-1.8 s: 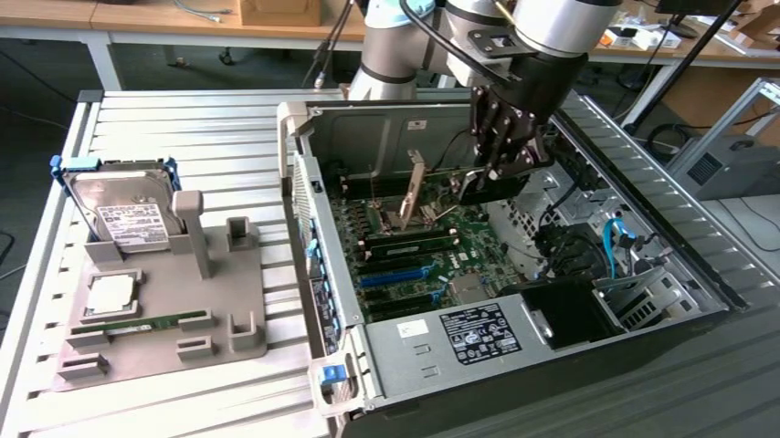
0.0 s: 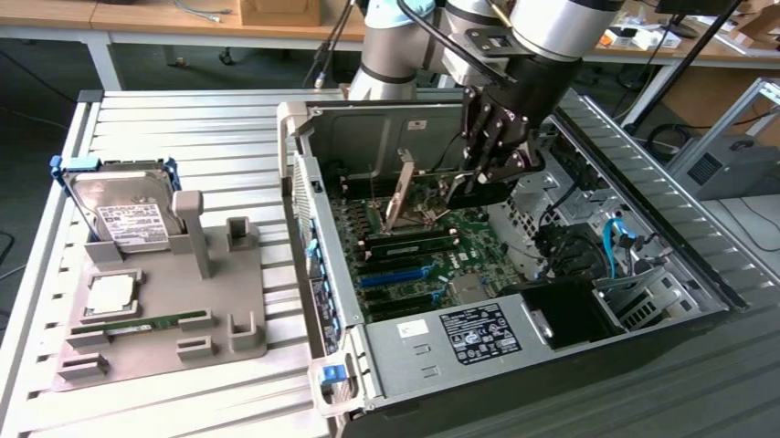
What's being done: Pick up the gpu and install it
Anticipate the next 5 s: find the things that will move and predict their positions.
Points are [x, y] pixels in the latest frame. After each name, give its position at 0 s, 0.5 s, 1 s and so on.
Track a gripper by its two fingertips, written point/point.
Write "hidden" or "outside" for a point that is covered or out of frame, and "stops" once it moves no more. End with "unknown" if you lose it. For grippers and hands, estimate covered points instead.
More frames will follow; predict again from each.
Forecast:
green graphics card with black cooler: [451, 190] [449, 191] [447, 192] [444, 194] [442, 195] [440, 196] [438, 198] [436, 199] stops
robot gripper: [483, 183]/[477, 175] [481, 184]/[475, 177] [479, 186]/[473, 179] [476, 187]/[470, 180] [473, 188]/[467, 181] [471, 189]/[465, 182] [469, 190]/[463, 183] [468, 192]/[461, 184] stops

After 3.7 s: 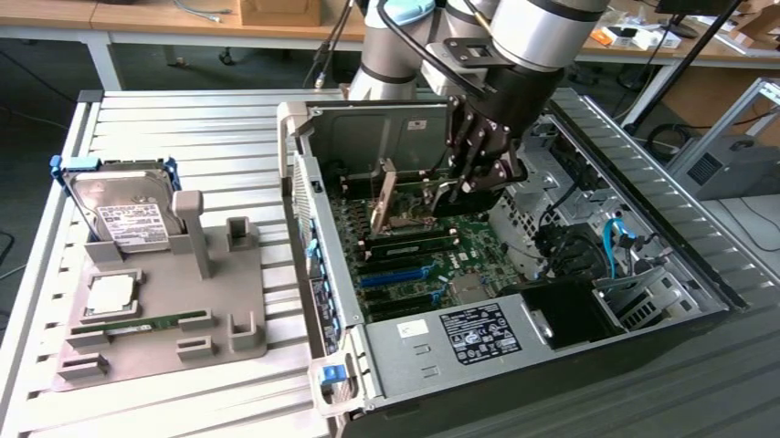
green graphics card with black cooler: [435, 200] [435, 201] [435, 203] [435, 205] [435, 207] [435, 209] [436, 211] [436, 213] stops
robot gripper: [467, 192]/[461, 185] [467, 194]/[461, 187] [467, 196]/[461, 189] [467, 198]/[461, 191] [467, 200]/[461, 193] [467, 202]/[461, 195] [467, 205]/[461, 197] [468, 207]/[462, 200] [468, 209]/[462, 202] stops

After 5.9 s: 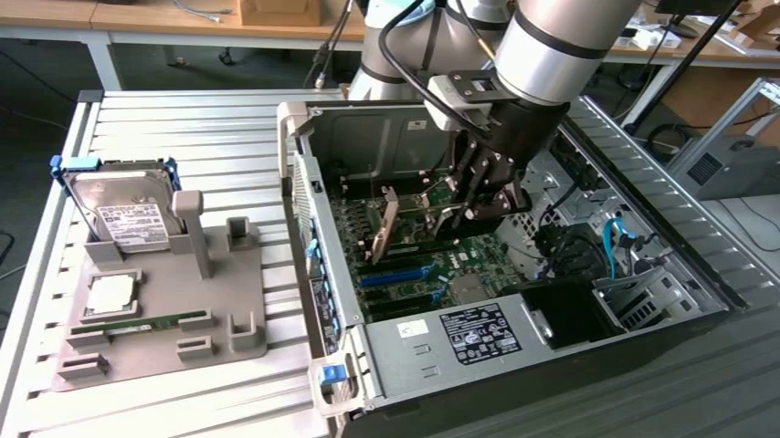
green graphics card with black cooler: [436, 223] [436, 225] [436, 228] [436, 230] [434, 233] [432, 235] [431, 238] [429, 240] [427, 243] [424, 244] [421, 245]
robot gripper: [469, 218]/[463, 211] [469, 220]/[463, 213] [469, 223]/[463, 216] [469, 225]/[463, 218] [467, 228]/[461, 221] [465, 231]/[459, 224] [462, 234]/[457, 226] [460, 237]/[455, 229] [459, 239]/[454, 232] [454, 241]/[450, 234] [450, 241]/[445, 234]

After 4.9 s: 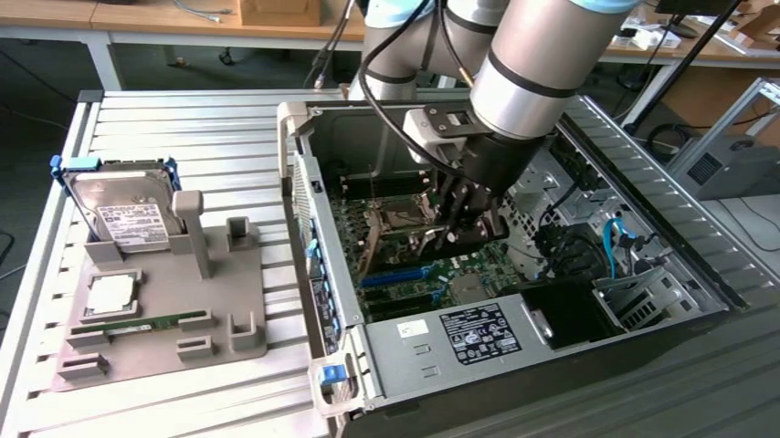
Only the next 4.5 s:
green graphics card with black cooler: [422, 245] [416, 245] [411, 245] [407, 246] [403, 247] [398, 247] [394, 248] [390, 250] [385, 252] [383, 253]
robot gripper: [451, 241]/[446, 234] [446, 242]/[441, 234] [440, 243]/[436, 235] [435, 244]/[431, 236] [430, 245]/[426, 237] [425, 246]/[421, 239] [420, 247]/[416, 240] [416, 249]/[411, 242] [412, 251]/[407, 243] [410, 251]/[405, 244]

